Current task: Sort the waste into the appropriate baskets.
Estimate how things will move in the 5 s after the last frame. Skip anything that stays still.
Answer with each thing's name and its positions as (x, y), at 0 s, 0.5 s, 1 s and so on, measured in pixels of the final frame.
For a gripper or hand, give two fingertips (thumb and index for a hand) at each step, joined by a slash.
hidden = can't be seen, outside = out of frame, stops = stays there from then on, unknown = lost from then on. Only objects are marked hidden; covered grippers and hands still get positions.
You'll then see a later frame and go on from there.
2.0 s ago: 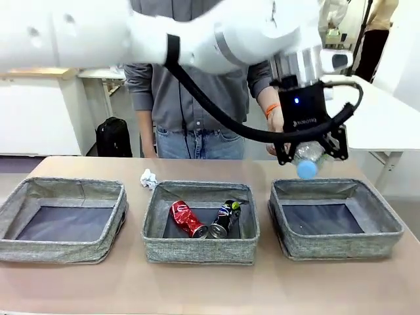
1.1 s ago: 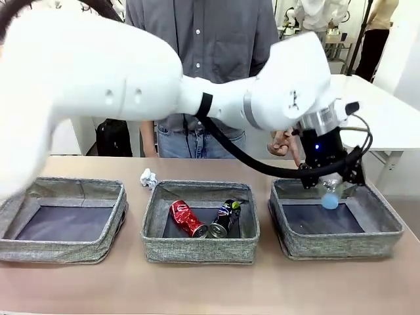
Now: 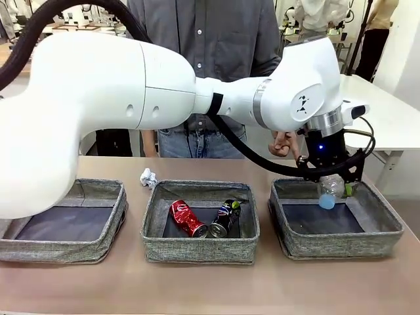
clear plastic bottle with blue cap: (331, 187) (324, 201) (321, 209) stops
hand on the left: (159, 167)/(154, 179) (159, 167)/(155, 179) (160, 167)/(156, 179) (162, 166)/(158, 179) (164, 166)/(160, 179) (164, 166)/(160, 179) (162, 166)/(158, 179) (153, 166)/(148, 179) (156, 166)/(151, 178) (166, 166)/(162, 178) (173, 165)/(168, 178)
hand on the right: (275, 148)/(300, 166) (276, 148)/(301, 166) (276, 149)/(300, 166) (275, 149)/(298, 166) (274, 150)/(296, 166) (257, 147)/(268, 158) (238, 148)/(240, 155) (234, 166)/(237, 176) (237, 173)/(240, 184) (244, 174)/(247, 185) (248, 174)/(251, 185)
robot's left gripper: (361, 187)/(322, 186) (362, 186)/(322, 185) (363, 183)/(323, 183) (361, 182)/(321, 182) (344, 163)/(304, 165) (300, 136)/(262, 143) (236, 141)/(207, 148) (250, 132)/(220, 141) (189, 66)/(173, 102) (113, 84)/(120, 125) (114, 83)/(115, 123)
robot's right gripper: outside outside outside outside outside (416, 160)/(392, 134) (360, 146)/(332, 118) (355, 144)/(328, 116) (262, 129)/(241, 87) (284, 111)/(272, 64) (286, 112)/(273, 64)

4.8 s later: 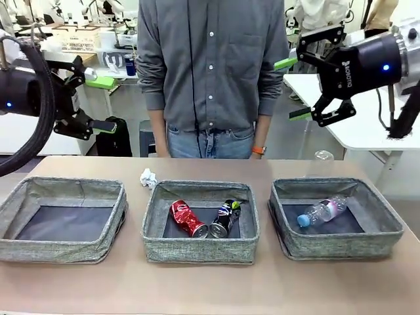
hand on the right: (248, 174)/(251, 185) (248, 174)/(251, 185) (245, 171)/(247, 182) (241, 144)/(244, 148) (285, 144)/(305, 155) (284, 144)/(305, 155) (283, 143)/(304, 154) (281, 142)/(303, 154) stops
robot's right gripper: (290, 116)/(276, 70) (284, 111)/(272, 64) (284, 111)/(272, 64) (284, 111)/(272, 64) (284, 111)/(272, 64) (284, 111)/(272, 64) (281, 101)/(270, 54) (289, 90)/(304, 58) (291, 87)/(315, 69) (309, 114)/(316, 135) (315, 142)/(323, 164)

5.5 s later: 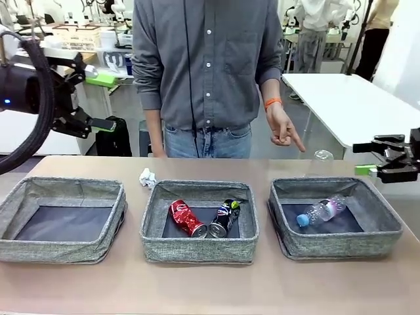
clear plastic cup: (322, 165) (322, 165) (322, 165) (322, 165) (322, 165) (322, 165) (322, 165) (320, 165) (316, 165) (311, 164) (308, 163)
robot's right gripper: (355, 150)/(358, 169) (396, 156)/(389, 169) (390, 148)/(384, 161) (357, 140)/(356, 156) (342, 147)/(342, 164) (339, 151)/(342, 168) (332, 147)/(340, 162) (325, 156)/(333, 171) (313, 159)/(322, 174) (308, 156)/(316, 169) (306, 149)/(312, 161)

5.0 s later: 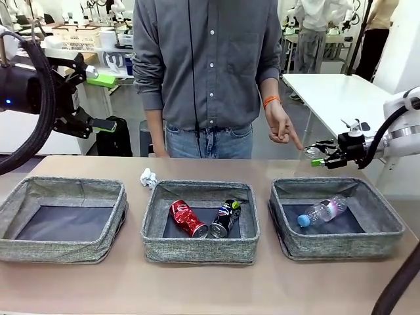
clear plastic cup: (308, 163) (307, 163) (306, 163) (308, 163) (323, 148) (358, 110) (360, 144) (375, 133) (362, 123) (311, 100) (261, 78)
hand on the left: (171, 164)/(166, 177) (171, 164)/(166, 177) (171, 164)/(166, 177) (171, 164)/(166, 177) (170, 164)/(165, 177) (169, 164)/(164, 177) (161, 165)/(157, 178) (156, 165)/(150, 178) (154, 166)/(149, 179) (161, 166)/(156, 179) (168, 166)/(163, 179)
hand on the right: (280, 138)/(301, 149) (279, 137)/(299, 149) (277, 136)/(298, 148) (276, 136)/(297, 148) (269, 135)/(282, 146) (251, 136)/(247, 142) (237, 161)/(240, 173) (234, 161)/(237, 173) (234, 161)/(238, 173) (239, 164)/(242, 176) (244, 168)/(246, 180)
robot's right gripper: (306, 149)/(312, 161) (304, 152)/(309, 162) (303, 156)/(305, 160) (304, 157)/(305, 159) (311, 153)/(312, 156) (354, 102)/(353, 106) (355, 143)/(354, 147) (364, 126)/(363, 130) (352, 117)/(350, 120) (322, 84)/(321, 85) (249, 76)/(246, 78)

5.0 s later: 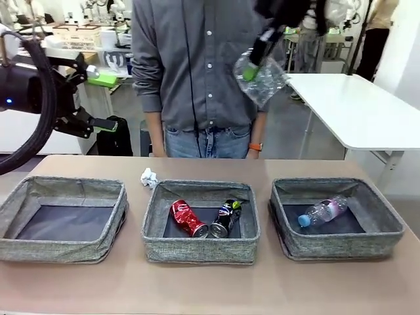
clear plastic cup: (261, 78) (263, 64) (262, 52) (244, 46) (230, 42) (230, 42) (230, 42) (230, 42) (230, 42) (230, 42) (252, 60)
hand on the right: (244, 168)/(246, 180) (245, 169)/(248, 181) (246, 171)/(249, 182) (245, 170)/(248, 182) (244, 170)/(247, 182) (244, 170)/(247, 182) (246, 169)/(249, 181) (258, 159)/(268, 172) (276, 145)/(297, 160) (273, 148)/(297, 165) (273, 149)/(296, 166)
robot's right gripper: (249, 76)/(246, 78) (268, 70)/(265, 72) (247, 56)/(239, 57) (227, 39)/(217, 39) stops

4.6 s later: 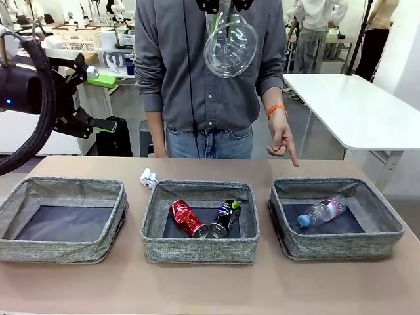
clear plastic bottle with blue cap: (322, 211) (322, 211) (322, 211) (322, 211) (322, 211) (322, 211) (324, 210) (331, 207) stops
clear plastic cup: (230, 42) (257, 64) (283, 87) (332, 152) (329, 162) (325, 173) (318, 184) (299, 198) (295, 204) stops
hand on the left: (169, 166)/(165, 179) (170, 166)/(165, 179) (170, 166)/(165, 179) (169, 166)/(165, 179) (170, 165)/(166, 178) (171, 165)/(167, 178) (172, 164)/(167, 177) (172, 164)/(167, 177) (171, 164)/(166, 177) (165, 164)/(160, 177) (155, 165)/(151, 178)
hand on the right: (273, 149)/(297, 166) (273, 149)/(296, 166) (272, 149)/(296, 166) (272, 148)/(295, 165) (271, 148)/(295, 165) (271, 147)/(294, 164) (271, 146)/(294, 163) (271, 146)/(295, 163) (264, 144)/(282, 159) (236, 143)/(237, 150) (234, 162)/(238, 174)
robot's right gripper: (227, 36)/(216, 36) (227, 36)/(216, 36) (265, 65)/(256, 67) (321, 145)/(314, 144) (324, 172)/(317, 171) (317, 172)/(310, 171) (329, 170)/(301, 166) (328, 169)/(303, 166) (330, 166)/(301, 161) (298, 134)/(274, 107) (274, 100)/(263, 56)

